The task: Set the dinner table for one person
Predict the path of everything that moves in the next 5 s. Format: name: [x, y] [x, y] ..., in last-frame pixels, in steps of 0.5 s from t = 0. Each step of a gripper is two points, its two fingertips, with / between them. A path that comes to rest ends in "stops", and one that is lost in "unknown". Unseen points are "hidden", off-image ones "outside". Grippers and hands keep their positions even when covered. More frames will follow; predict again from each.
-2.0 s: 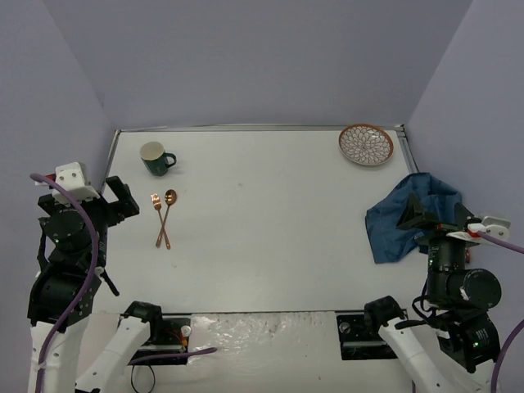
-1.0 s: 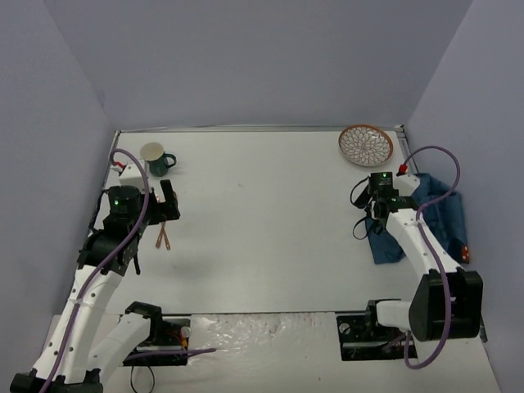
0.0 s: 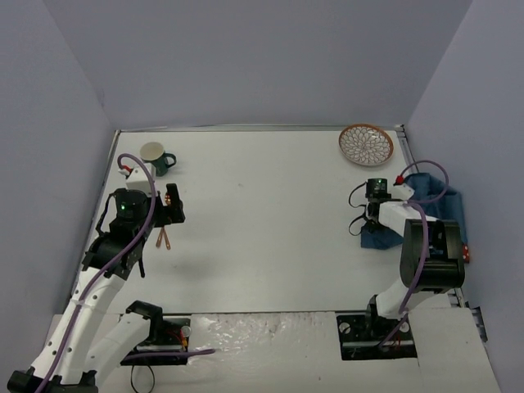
blue cartoon placemat: [416, 218] [347, 216] [308, 226] [305, 228] [305, 228] [305, 228] [298, 226] [289, 211] [284, 204] stops
robot's left gripper: [145, 205]/[179, 201] [143, 202]/[178, 199] [140, 201]/[175, 197] [180, 197]/[210, 191] [237, 202]/[263, 200] [253, 211]/[278, 212] [259, 211]/[260, 212] [235, 186]/[237, 186] [215, 169]/[242, 172] [190, 232]/[220, 227] [201, 247]/[229, 241]
robot's right gripper: [374, 222]/[376, 224] [285, 206]/[287, 207] [234, 252]/[244, 248] [285, 203]/[315, 205] [356, 227]/[380, 246] [358, 234]/[380, 254] [364, 238]/[366, 240] [367, 224]/[368, 225] [346, 224]/[361, 236] [353, 201]/[375, 217] [352, 202]/[377, 219]

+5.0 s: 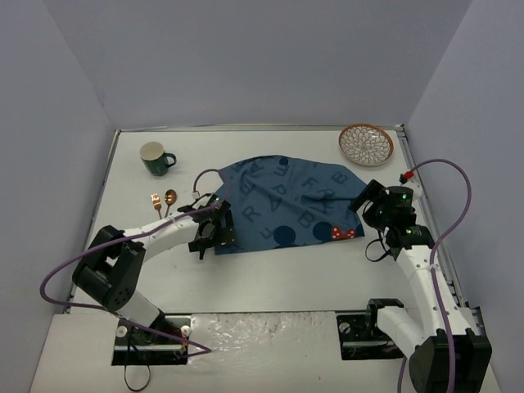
blue cartoon placemat: [284, 205] [284, 205] [286, 203] [296, 188] [270, 188] [262, 183] [263, 183] [263, 182] [260, 181] [265, 172] [288, 167]
robot's left gripper: [202, 247]/[229, 242] [211, 247]/[226, 244] [223, 242]/[225, 242] [241, 161]/[243, 160] [232, 141]/[234, 141] [226, 132]/[228, 131] [226, 132]/[228, 132] [225, 132]/[227, 131] [216, 130]/[218, 130] [193, 114]/[195, 113] [173, 116]/[175, 116]
robot's right gripper: [353, 202]/[377, 219] [354, 203]/[378, 220] [352, 208]/[377, 225] [345, 214]/[368, 229] [340, 211]/[362, 225] [335, 216]/[355, 227] [320, 230]/[338, 237] [319, 228]/[332, 232] [325, 226]/[327, 226] [368, 161]/[370, 162] [403, 148]/[405, 149]

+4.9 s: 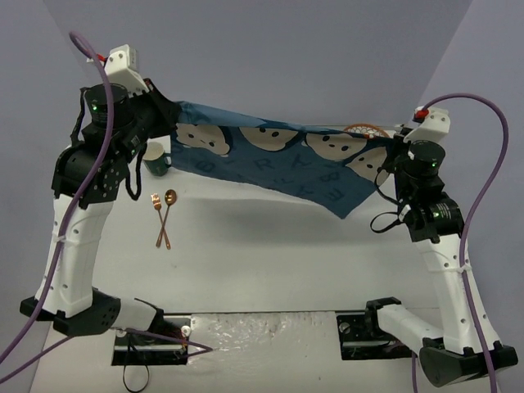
blue cartoon placemat: [283, 157] [302, 194] [307, 227] [306, 227] [304, 215] [304, 214] [304, 214] [295, 220] [292, 226] [292, 227] [300, 227]
robot's left gripper: [176, 107]/[178, 107] [183, 153]/[185, 153] [195, 177]/[197, 177] [218, 188]/[219, 188] [211, 166]/[224, 161] [200, 137]/[229, 131] [225, 209]/[252, 210] [221, 227]/[247, 225] [208, 236]/[237, 235] [207, 215]/[235, 212] [219, 214]/[246, 211]
robot's right gripper: [395, 143]/[397, 144] [427, 174]/[429, 174] [423, 174]/[425, 174] [376, 180]/[378, 180] [364, 161]/[375, 162] [364, 138]/[392, 145] [341, 208]/[366, 219] [340, 216]/[360, 233] [346, 204]/[369, 220] [310, 199]/[337, 202] [335, 194]/[359, 204]

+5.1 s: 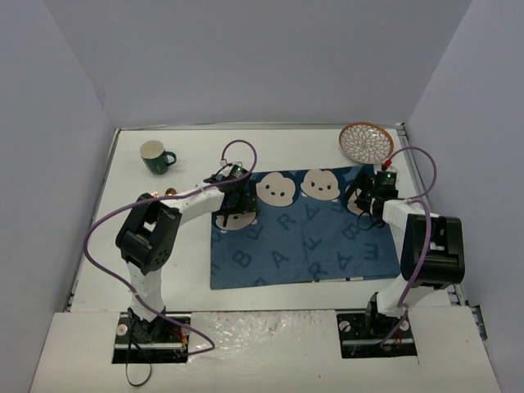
blue cartoon placemat: [302, 227] [319, 226] [330, 222] stops
robot's left gripper: [226, 215]/[253, 213] [244, 212]/[271, 209] [255, 207]/[281, 201] [256, 206]/[282, 200] [255, 205]/[281, 201] [254, 204]/[281, 202] [243, 171]/[273, 169] [161, 187]/[192, 180] [163, 194]/[193, 188] stops
robot's right gripper: [344, 198]/[367, 211] [367, 200]/[388, 218] [373, 184]/[393, 201] [377, 185]/[398, 203] [379, 189]/[399, 206] [382, 193]/[403, 211] [391, 149]/[408, 171] [379, 151]/[389, 171] [374, 150]/[383, 169] [375, 148]/[382, 163] [375, 153]/[377, 160]

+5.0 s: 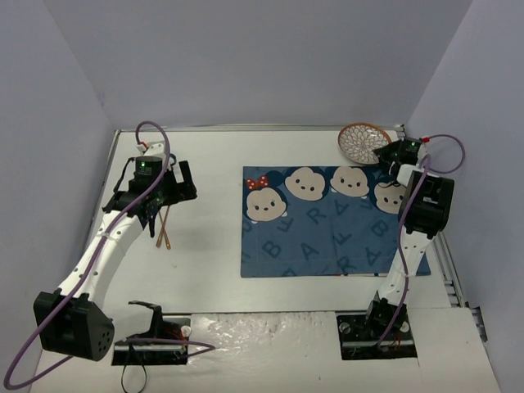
brown-rimmed floral plate: [364, 143] [359, 142] [349, 139] [340, 172] [336, 203] [335, 209] stops
robot's left gripper: [164, 195]/[194, 189] [165, 195]/[195, 189] [165, 195]/[195, 189] [165, 194]/[195, 188] [166, 194]/[195, 188] [166, 194]/[195, 188] [166, 194]/[195, 188] [155, 187]/[185, 178] [122, 158]/[148, 146] [131, 164]/[152, 156] [138, 158]/[145, 156]
robot's right gripper: [374, 152]/[378, 160] [371, 155]/[371, 156] [363, 153]/[364, 155] [360, 179]/[361, 181] [355, 217]/[356, 219] [354, 220]/[355, 221] [352, 219]/[356, 226] [369, 194]/[387, 212] [352, 185]/[378, 197] [342, 189]/[368, 197] [337, 190]/[363, 196]

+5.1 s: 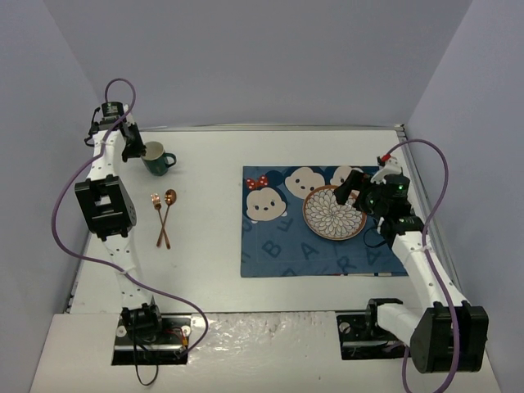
dark green mug: [156, 159] [159, 162] [182, 159] [212, 179] [223, 186] [226, 188] [238, 187] [293, 178] [379, 160] [391, 165] [396, 163]
robot's left gripper: [140, 157]/[144, 156] [143, 158]/[145, 158] [177, 157]/[179, 157] [200, 176]/[202, 176] [207, 179]/[210, 179] [210, 181]/[212, 182] [191, 175]/[215, 176] [156, 189]/[188, 184] [157, 208]/[189, 203] [153, 206]/[185, 202] [153, 206]/[185, 202]
robot's right gripper: [334, 191]/[360, 196] [305, 200]/[331, 196] [256, 196]/[278, 178] [229, 203]/[246, 183] [233, 203]/[243, 190] [238, 199]/[240, 196] [246, 205]/[249, 202] [302, 188]/[306, 186] [385, 171]/[389, 171] [395, 174]/[399, 174] [399, 173]/[403, 173]

